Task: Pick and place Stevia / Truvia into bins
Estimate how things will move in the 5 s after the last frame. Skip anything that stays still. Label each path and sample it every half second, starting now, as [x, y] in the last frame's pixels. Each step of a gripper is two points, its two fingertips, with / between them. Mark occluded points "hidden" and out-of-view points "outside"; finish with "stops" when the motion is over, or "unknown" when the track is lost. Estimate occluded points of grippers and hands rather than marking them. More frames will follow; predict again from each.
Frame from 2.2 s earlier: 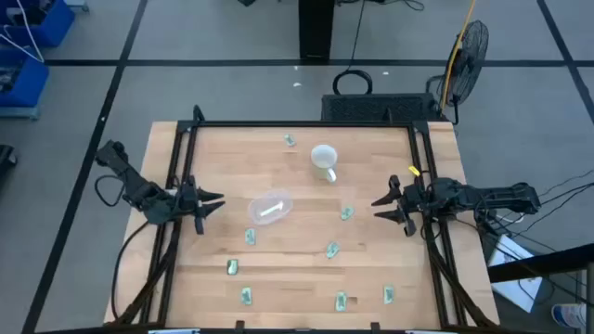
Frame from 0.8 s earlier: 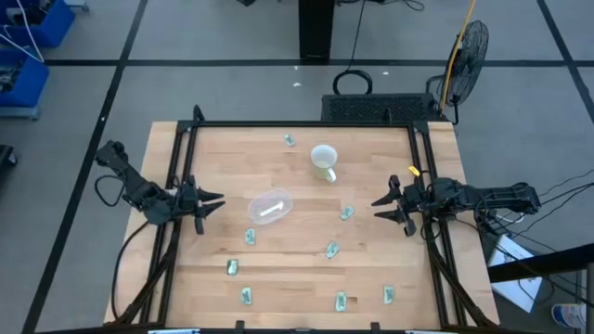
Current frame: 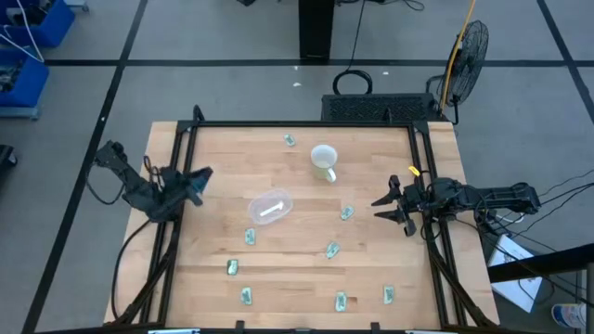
robot's left gripper: [210, 167]/[212, 170] [206, 162]/[210, 165] [215, 165]/[217, 168] [234, 162]/[236, 165] [267, 144]/[274, 152] [290, 143]/[295, 148] [289, 139]/[294, 145] [287, 143]/[291, 150] [290, 147]/[290, 148] [277, 155]/[277, 155] [285, 142]/[288, 147]
robot's right gripper: [375, 214]/[372, 205] [376, 209]/[373, 201] [374, 177]/[376, 169] [348, 174]/[351, 166] [343, 171]/[346, 163] [347, 165]/[351, 157] stops

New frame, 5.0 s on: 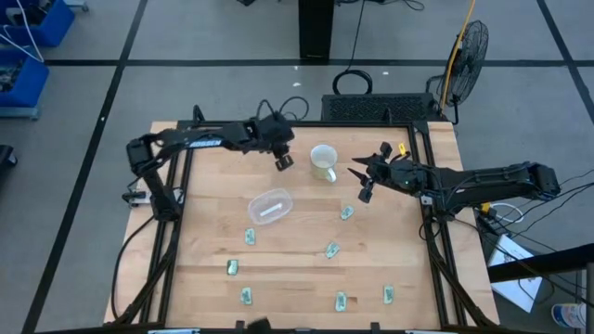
green sweetener packet: hidden [284, 140] [278, 144] [268, 150] hidden hidden hidden [281, 203] stops
robot's left gripper: [285, 142]/[288, 147] [278, 133]/[281, 138] [272, 136]/[274, 139] [265, 151]/[265, 151] [270, 203]/[270, 203] [270, 199]/[270, 200] [278, 197]/[279, 199] [280, 196]/[282, 199] [264, 204]/[266, 210] [238, 227]/[241, 233] [242, 224]/[245, 229]
robot's right gripper: [348, 168]/[352, 159] [347, 165]/[351, 157] [347, 165]/[351, 157] [348, 167]/[351, 159] [348, 168]/[352, 160] [348, 169]/[352, 161] [346, 173]/[350, 164] [346, 181]/[347, 173] [344, 192]/[344, 183] stops

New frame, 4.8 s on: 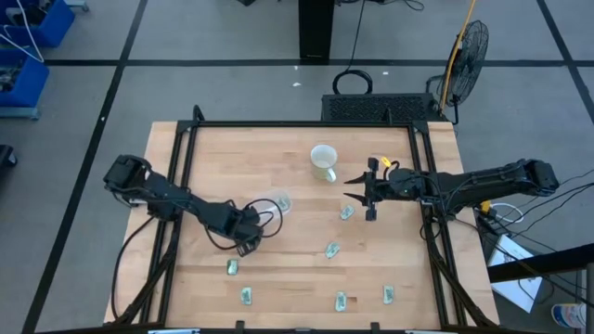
robot's left gripper: [241, 226]/[244, 231] [243, 223]/[245, 229] [241, 229]/[243, 235] [238, 233]/[241, 239] [240, 232]/[244, 238] [245, 236]/[245, 236] [269, 208]/[269, 208] [270, 203]/[270, 204] [268, 207]/[270, 208] [269, 208]/[271, 209] [245, 226]/[247, 231]

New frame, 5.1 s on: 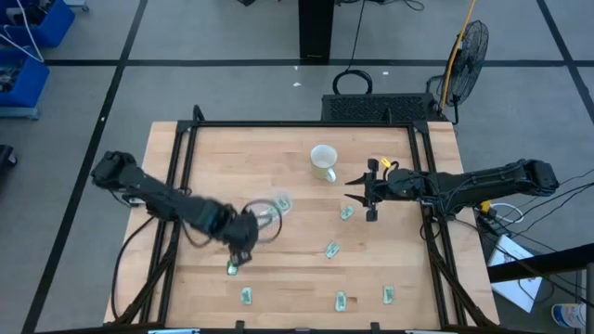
robot's left gripper: [241, 235]/[244, 243] [222, 253]/[226, 263] [224, 255]/[227, 265] [229, 261]/[230, 265] [257, 221]/[257, 221] [257, 203]/[259, 205] [256, 205]/[258, 209] [271, 220]/[273, 224] [271, 221]/[273, 225] [271, 220]/[273, 225] [282, 213]/[284, 217]
robot's right gripper: [345, 194]/[345, 184] [345, 194]/[346, 185] [345, 194]/[346, 185] [345, 194]/[346, 185] [344, 193]/[345, 184] [344, 193]/[344, 184] [347, 196]/[347, 187] [345, 215]/[344, 207] [346, 211]/[346, 203] [347, 212]/[346, 206] [333, 211]/[333, 211]

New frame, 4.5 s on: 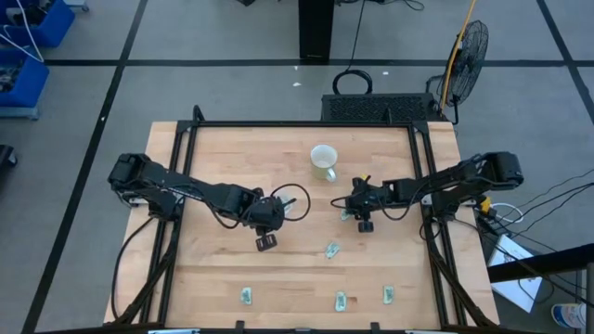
green sweetener packet: [347, 213] [337, 213] [327, 212] [318, 211] [316, 210] hidden hidden hidden hidden hidden hidden
robot's left gripper: [271, 220]/[273, 225] [282, 213]/[284, 217] [300, 202]/[302, 208] [317, 204]/[319, 216] [317, 210]/[317, 210] [291, 208]/[291, 208] [263, 200]/[263, 201] [267, 206]/[267, 207] [275, 220]/[275, 228] [283, 212]/[283, 221] [283, 212]/[284, 220]
robot's right gripper: [347, 212]/[346, 206] [333, 211]/[333, 211] [320, 210]/[320, 210] [320, 209]/[320, 209] [320, 209]/[319, 209] [322, 208]/[321, 201] [322, 206]/[321, 199] [322, 206]/[321, 199] [326, 223]/[324, 216] [331, 245]/[328, 238] [330, 249]/[326, 242]

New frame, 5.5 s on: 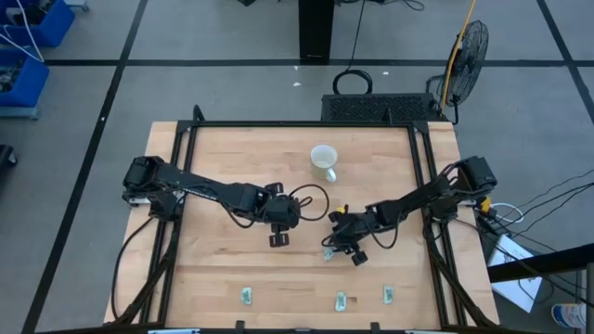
green sweetener packet: [329, 252] [325, 237] [307, 208] hidden hidden hidden hidden hidden hidden hidden [263, 206]
robot's left gripper: [289, 212]/[290, 220] [298, 213]/[300, 221] [300, 200]/[303, 208] [300, 192]/[303, 204] [299, 185]/[302, 193] [300, 189]/[300, 191] [271, 193]/[271, 194] [269, 200]/[270, 201] [273, 197]/[278, 204] [282, 231]/[284, 239] [251, 273]/[254, 282]
robot's right gripper: [332, 251]/[328, 244] [319, 230]/[319, 230] [311, 205]/[311, 205] [307, 194]/[308, 193] [305, 189]/[305, 189] [305, 192]/[306, 187] [306, 190]/[309, 181] stops

